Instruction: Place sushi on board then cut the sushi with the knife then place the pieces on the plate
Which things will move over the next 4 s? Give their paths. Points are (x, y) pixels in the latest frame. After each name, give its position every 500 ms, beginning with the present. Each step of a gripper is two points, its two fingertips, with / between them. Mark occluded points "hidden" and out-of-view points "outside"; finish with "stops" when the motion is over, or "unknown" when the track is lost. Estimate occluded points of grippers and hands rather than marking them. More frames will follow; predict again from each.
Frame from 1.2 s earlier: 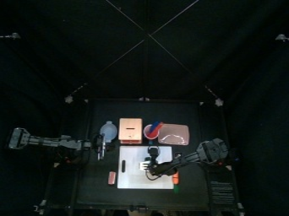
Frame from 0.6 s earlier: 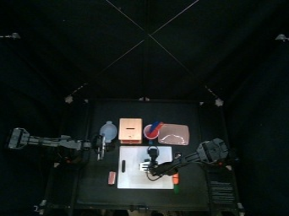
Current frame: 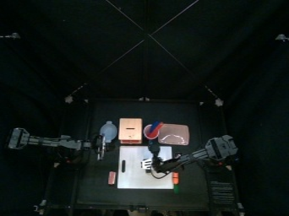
right gripper: (141, 165)/(152, 164) (144, 158)/(154, 160) (151, 146)/(159, 150) (157, 132)/(165, 138) (162, 122)/(169, 128) (160, 119)/(167, 124) (158, 118)/(165, 122) (155, 121)/(162, 125) (153, 123)/(160, 127)

